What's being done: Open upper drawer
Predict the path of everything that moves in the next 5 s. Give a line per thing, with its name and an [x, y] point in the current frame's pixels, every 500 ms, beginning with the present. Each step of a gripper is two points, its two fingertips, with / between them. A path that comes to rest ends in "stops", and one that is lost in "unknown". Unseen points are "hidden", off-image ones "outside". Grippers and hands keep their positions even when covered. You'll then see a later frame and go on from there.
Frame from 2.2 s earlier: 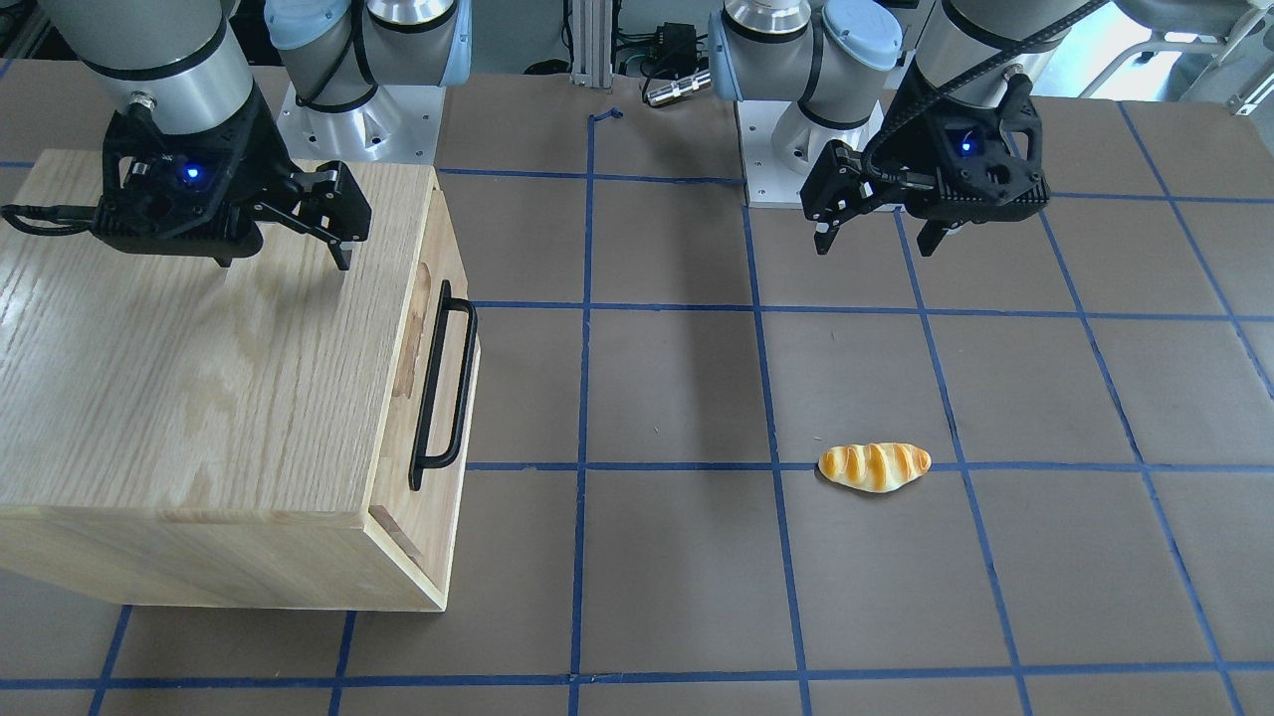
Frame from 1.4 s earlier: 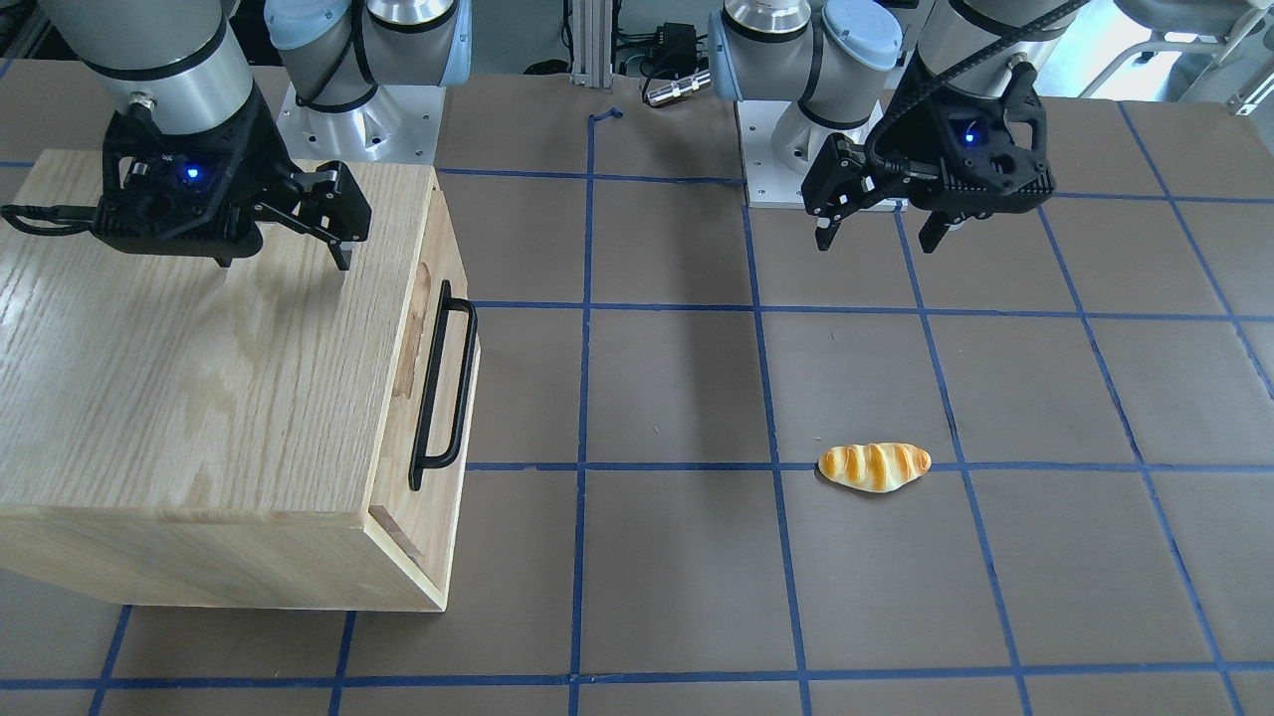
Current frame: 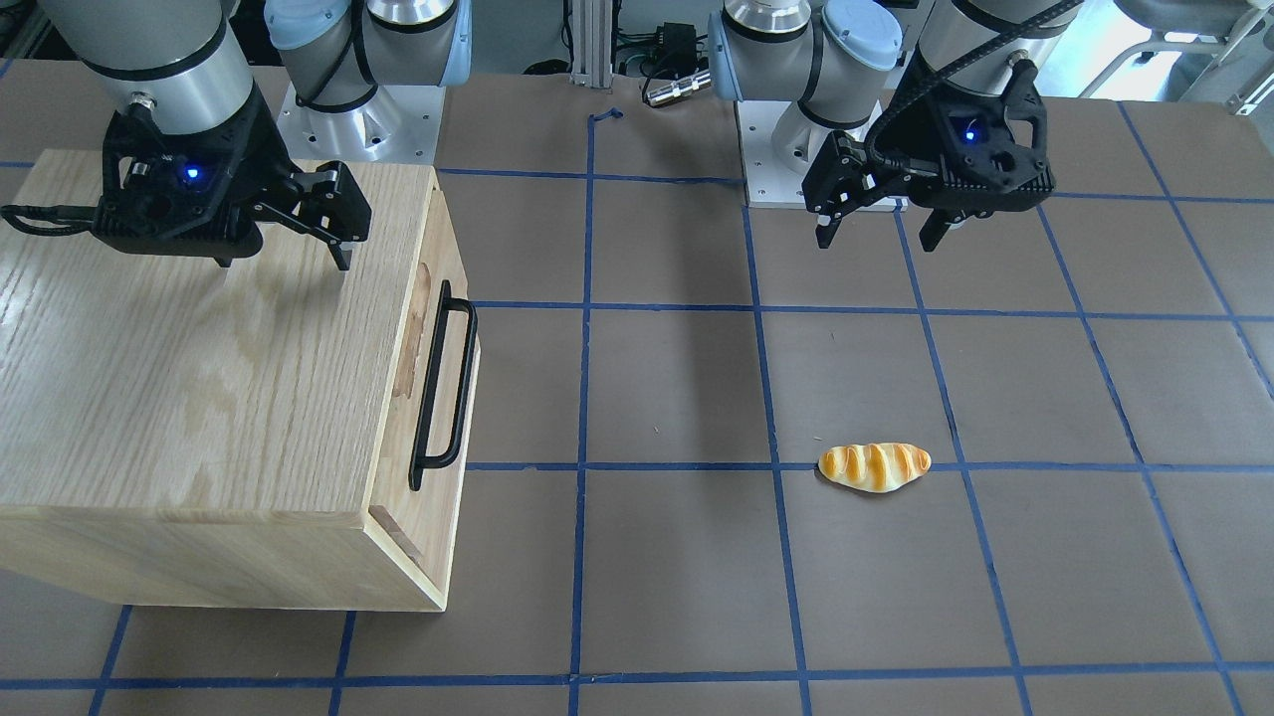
robot's left gripper: [915, 251]/[821, 248] [894, 275]/[800, 270] [864, 296]/[770, 292] [811, 312]/[715, 309] [722, 332]/[625, 327] [632, 354]/[536, 345] [570, 365]/[476, 354] [554, 373]/[461, 363] [551, 376]/[459, 366] [544, 377]/[452, 366] [537, 381]/[446, 371]

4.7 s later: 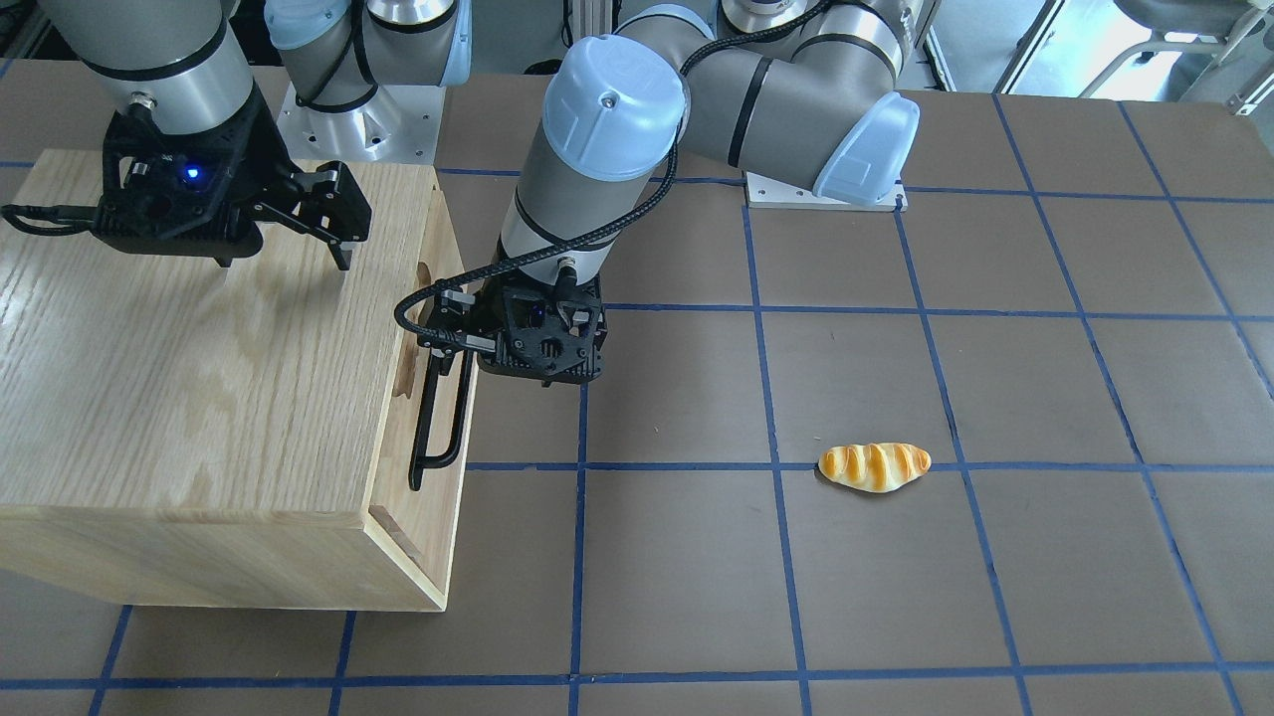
wooden upper drawer with black handle: [303, 370] [303, 370] [304, 370] [305, 370] [311, 370] [330, 371] [346, 372] [358, 372] [383, 373] [400, 374] [411, 374]
robot's left gripper: [538, 378]/[447, 367] [537, 384]/[447, 374] [541, 392]/[450, 382] [550, 400]/[459, 391] [556, 401]/[465, 393] [576, 410]/[485, 404] [598, 409]/[507, 406] [620, 413]/[531, 414] [636, 415]/[547, 417] [644, 410]/[555, 413] [659, 408]/[571, 411]

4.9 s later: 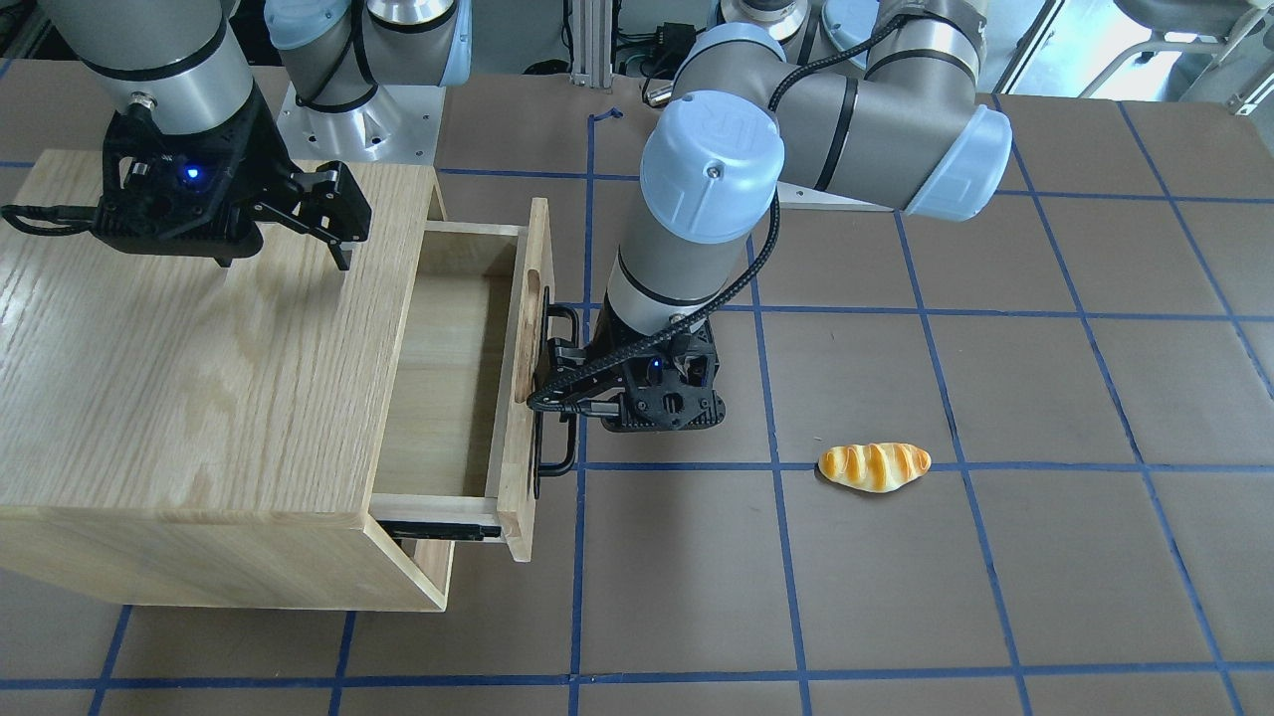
wooden upper drawer with black handle: [410, 374] [414, 374] [417, 374] [418, 374] [418, 374] [419, 374] [430, 375] [440, 376] [451, 376] [460, 377] [469, 378]
robot's left gripper: [656, 409]/[568, 412] [663, 403]/[575, 406] [664, 399]/[575, 401] [665, 398]/[575, 399] [666, 398]/[577, 398] [668, 399]/[579, 398] [684, 404]/[595, 403] [697, 407]/[607, 406] [703, 408]/[614, 408] [708, 408]/[620, 407] [719, 410]/[631, 410]

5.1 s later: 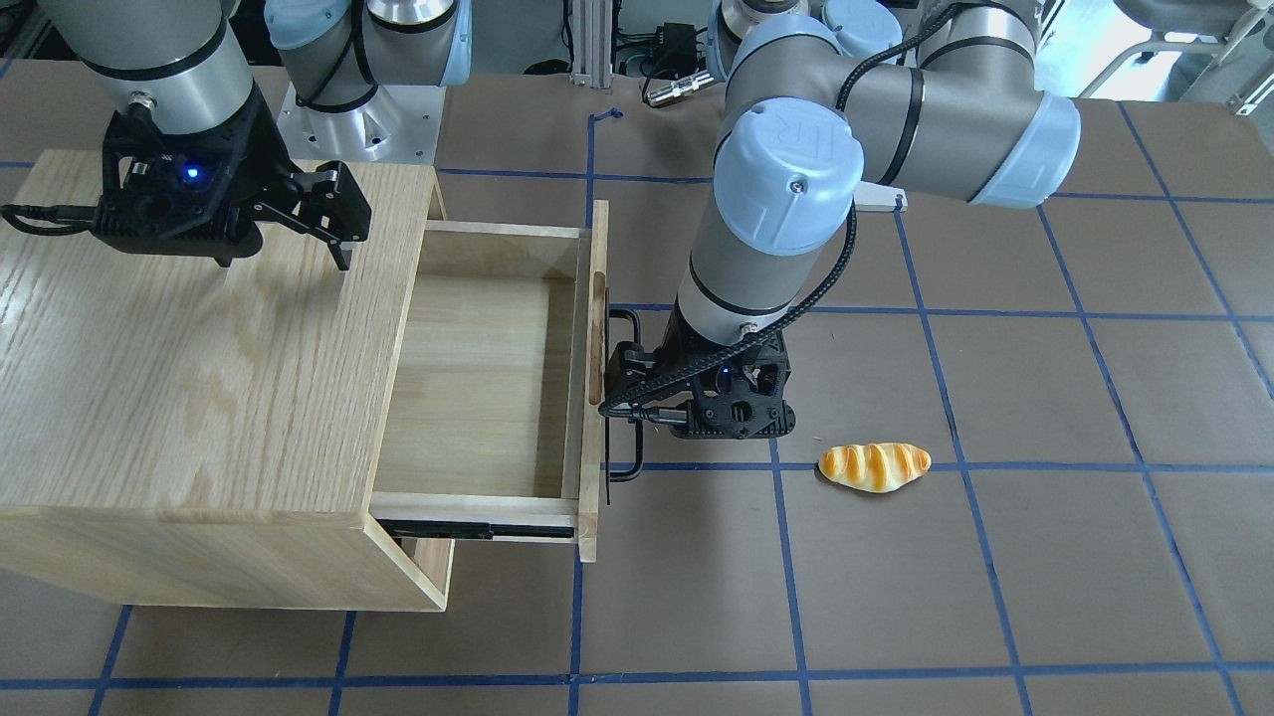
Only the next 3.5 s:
robot's left gripper: [724, 411]/[635, 413] [740, 417]/[651, 417] [743, 403]/[654, 404] [743, 381]/[653, 382] [788, 355]/[696, 358] [896, 351]/[802, 351] [935, 321]/[841, 317] [945, 301]/[850, 297]

